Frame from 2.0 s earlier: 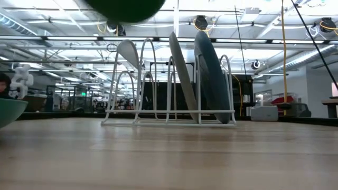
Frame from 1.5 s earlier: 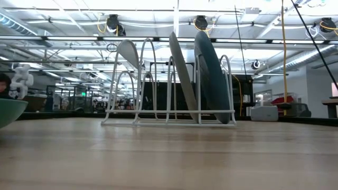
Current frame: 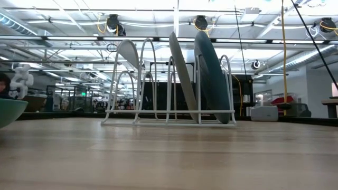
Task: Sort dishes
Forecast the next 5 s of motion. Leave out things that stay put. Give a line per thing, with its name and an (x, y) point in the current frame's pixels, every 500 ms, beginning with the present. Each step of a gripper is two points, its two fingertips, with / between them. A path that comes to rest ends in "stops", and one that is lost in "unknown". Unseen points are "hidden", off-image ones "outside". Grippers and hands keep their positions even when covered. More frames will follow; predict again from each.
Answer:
dark green plate: hidden hidden hidden hidden hidden hidden hidden hidden (156, 6) (156, 19) (157, 34)
robot's right gripper: outside outside outside outside outside outside outside outside outside outside (145, 4)/(148, 6)

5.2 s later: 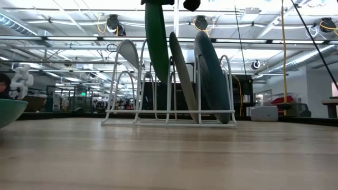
dark green plate: (157, 40) (155, 40) (156, 40) (162, 40) (156, 47) (158, 49) (158, 59) (159, 70) (159, 79) stops
robot's right gripper: (145, 4)/(148, 6) outside/(150, 4) outside/(157, 1) outside/(167, 1) (143, 4)/(161, 9) (143, 14)/(159, 9) (141, 17)/(157, 12) (135, 13)/(158, 20) outside/(141, 3) outside outside

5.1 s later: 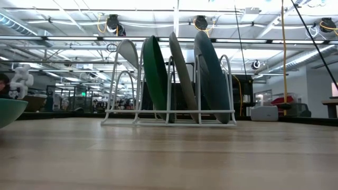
teal deep plate: (4, 112) (6, 110) (8, 109) (19, 88) (35, 16) hidden hidden hidden hidden hidden (138, 4)

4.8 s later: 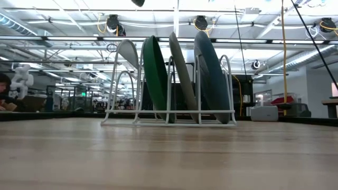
teal deep plate: (137, 0) (138, 11) (141, 24) (140, 36) (138, 39) (131, 42) (134, 45) (133, 52) (137, 57) (137, 64) (136, 75)
robot's right gripper: outside outside outside outside outside outside/(136, 3) outside/(139, 6) (127, 6)/(141, 17) (131, 12)/(147, 19) (130, 22)/(148, 24) (132, 21)/(150, 19)

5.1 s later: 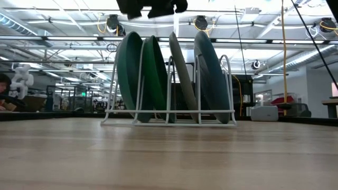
robot's left gripper: outside outside outside outside outside outside outside outside (79, 32)/(79, 32) (77, 43)/(77, 43) (75, 45)/(75, 45)
robot's right gripper: (131, 19)/(150, 17) outside outside outside outside outside (281, 15)/(281, 15) (282, 12)/(282, 12) (280, 26)/(280, 26) (274, 35)/(274, 35) (281, 35)/(281, 35)

